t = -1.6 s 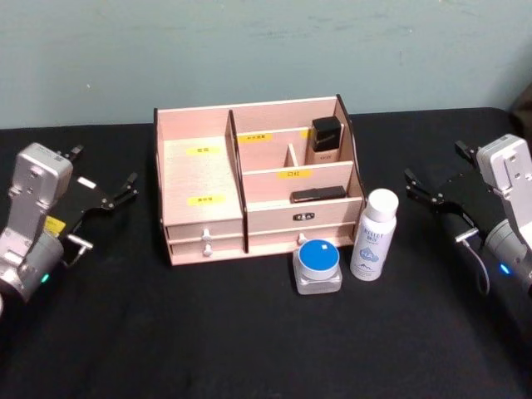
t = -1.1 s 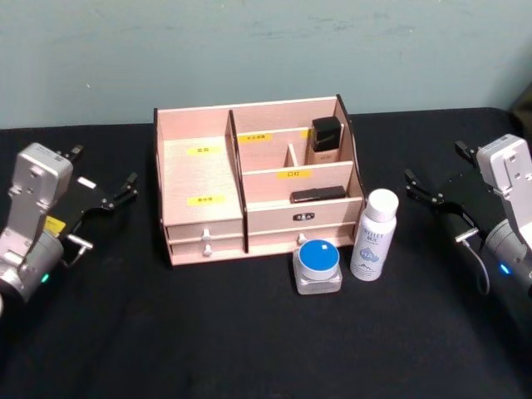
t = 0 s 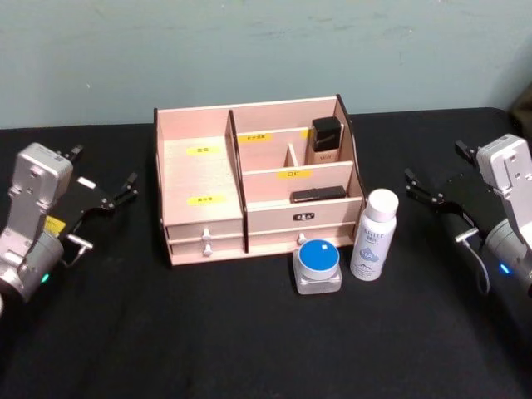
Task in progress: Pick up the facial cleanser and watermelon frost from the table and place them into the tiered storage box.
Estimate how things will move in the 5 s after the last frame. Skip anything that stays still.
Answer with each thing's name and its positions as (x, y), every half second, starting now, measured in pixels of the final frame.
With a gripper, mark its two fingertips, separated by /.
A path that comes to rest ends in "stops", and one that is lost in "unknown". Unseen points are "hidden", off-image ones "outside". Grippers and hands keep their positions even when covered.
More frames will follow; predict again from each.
robot's right gripper: (411, 173)/(458, 146) (412, 163)/(462, 134) (409, 181)/(459, 142) (394, 239)/(438, 199) (384, 260)/(425, 224) (371, 246)/(411, 211) (358, 238)/(397, 204) (353, 238)/(391, 205) (353, 239)/(391, 206) (349, 231)/(387, 199) (349, 232)/(387, 200)

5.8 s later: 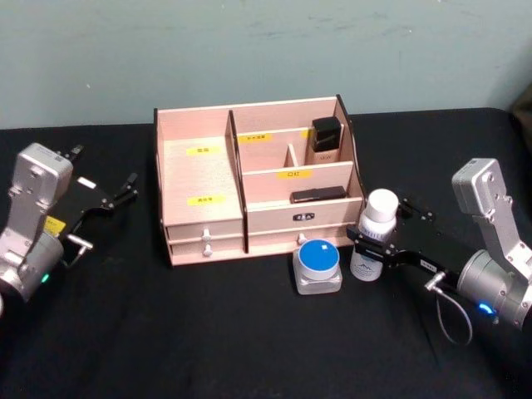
white bottle: (374, 235) (375, 235) (364, 224) (347, 195) (332, 159) (311, 142) (290, 126) (272, 114) (270, 119) (269, 125) (269, 138)
robot's right gripper: (351, 230)/(383, 202) (357, 225)/(380, 206) (344, 215)/(367, 194) (325, 185)/(348, 162) (311, 145)/(334, 121) (276, 121)/(299, 99) (258, 107)/(281, 86) (251, 103)/(274, 83) (248, 108)/(270, 88) (249, 115)/(271, 96) (253, 131)/(274, 112)

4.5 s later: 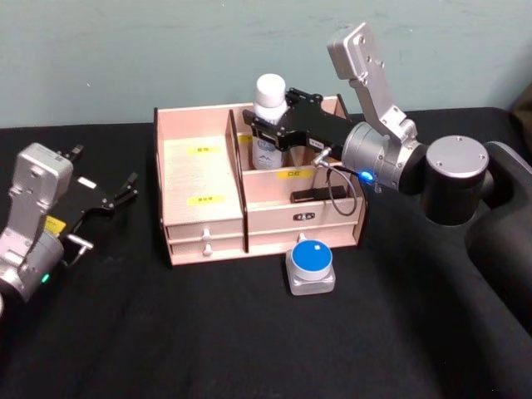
white bottle: (269, 125) (269, 138) (269, 152) (263, 146) stops
robot's right gripper: (249, 115)/(271, 96) (253, 131)/(274, 112) (250, 142)/(271, 123) (247, 144)/(275, 119) (253, 143)/(287, 109) (279, 198)/(312, 159) (312, 251)/(345, 209) (316, 285)/(348, 246) (308, 279)/(340, 241) (299, 274)/(330, 237) (292, 276)/(323, 239)

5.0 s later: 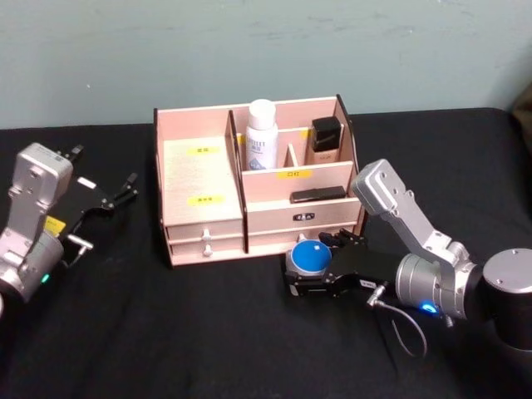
clear jar with blue lid: (310, 268) (310, 268) (310, 268) (309, 269) (308, 270) (300, 270) (273, 266) (227, 237) (199, 204) (199, 182) (203, 176)
robot's right gripper: (292, 276)/(323, 239) (292, 276)/(323, 239) (293, 277)/(325, 239) (294, 276)/(324, 240) (297, 271)/(320, 244) (292, 273)/(314, 244) (262, 270)/(283, 237) (212, 238)/(234, 203) (184, 207)/(207, 175) (185, 181)/(209, 152) (189, 177)/(213, 149)

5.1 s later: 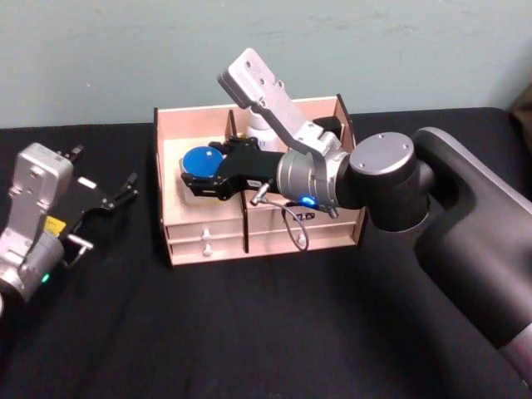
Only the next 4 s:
robot's right gripper: (190, 177)/(214, 149) (190, 179)/(215, 150) (186, 181)/(220, 142) (192, 154)/(229, 109) (293, 89)/(341, 55) (384, 83)/(435, 62) (388, 105)/(437, 88) stops

